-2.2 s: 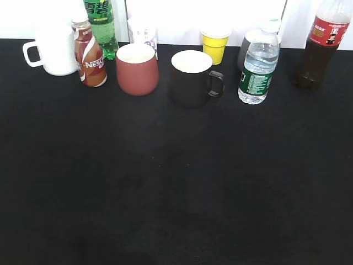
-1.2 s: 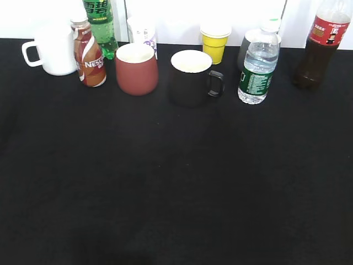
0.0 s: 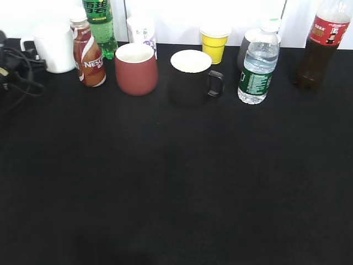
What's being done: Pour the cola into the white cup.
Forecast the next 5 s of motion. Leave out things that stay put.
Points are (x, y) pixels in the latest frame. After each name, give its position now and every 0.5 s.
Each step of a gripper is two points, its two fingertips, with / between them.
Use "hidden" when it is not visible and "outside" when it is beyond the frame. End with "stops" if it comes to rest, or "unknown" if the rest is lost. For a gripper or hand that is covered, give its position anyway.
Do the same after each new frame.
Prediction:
white mug: (52, 47) (52, 47) (51, 47) (51, 48) (58, 58) (75, 81) (89, 101) stops
cola bottle with red label: (324, 41) (324, 41) (324, 41) (324, 41) (324, 41) (324, 41) (324, 41) (325, 40) (326, 39) (326, 29) (338, 12)
robot's left gripper: (17, 57)/(32, 55) (22, 46)/(35, 45) (27, 44)/(37, 43) (36, 41)/(38, 41) (25, 42)/(26, 42) (3, 55)/(5, 55) (73, 75)/(74, 76) (75, 80)/(76, 80) stops
robot's right gripper: outside outside outside outside outside outside (352, 70)/outside (314, 55)/(347, 55) (299, 55)/(328, 54) (300, 52)/(319, 51) (321, 2)/(341, 1)

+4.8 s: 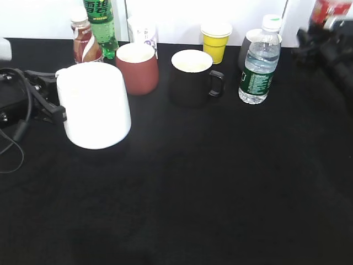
white mug: (91, 104) (110, 113) (138, 131) (131, 131) (128, 122) (128, 115) stops
cola bottle with red label: (326, 21) (344, 9) (306, 19) (237, 17) (207, 22) (204, 25) (203, 26) (203, 27) (203, 27) (204, 25) (208, 21)
robot's left gripper: (75, 79)/(77, 80) (98, 82)/(99, 82) (129, 95)/(130, 96) (114, 97)/(116, 98) (116, 85)/(117, 86) (114, 78)/(116, 79) stops
robot's right gripper: (306, 33)/(324, 32) (337, 13)/outside (228, 63)/(246, 47) (210, 28)/(222, 2) (211, 15)/outside (212, 15)/outside (214, 13)/outside (214, 13)/outside (214, 12)/outside (214, 12)/outside (214, 19)/outside

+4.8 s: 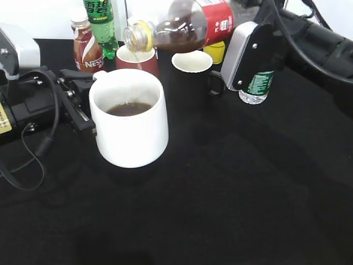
white mug: (127, 116) (98, 104) (41, 80) (41, 61) (50, 52) stops
cola bottle with red label: (205, 23) (216, 16) (231, 5) (234, 3) (235, 2) (235, 2) (342, 59) (348, 41) (329, 42) (323, 43) (323, 44)
robot's left gripper: (114, 80)/(116, 81) (113, 79)/(115, 80) (17, 62)/(19, 62) (10, 52)/(11, 52) (26, 46)/(31, 46) (0, 64)/(15, 62) (22, 81)/(38, 82) (26, 78)/(42, 80) (30, 79)/(46, 81) (25, 82)/(41, 84) outside
robot's right gripper: (214, 16)/outside (209, 15)/outside (209, 10)/(227, 3) (209, 10)/(227, 3) (209, 10)/(228, 3) (210, 9)/(229, 2) (328, 55)/outside (332, 44)/(352, 45) (299, 57)/(321, 55) (311, 84)/(339, 82) (318, 147)/outside

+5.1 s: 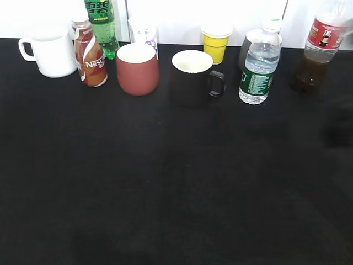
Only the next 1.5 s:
robot's right gripper: (331, 141)/outside outside stops

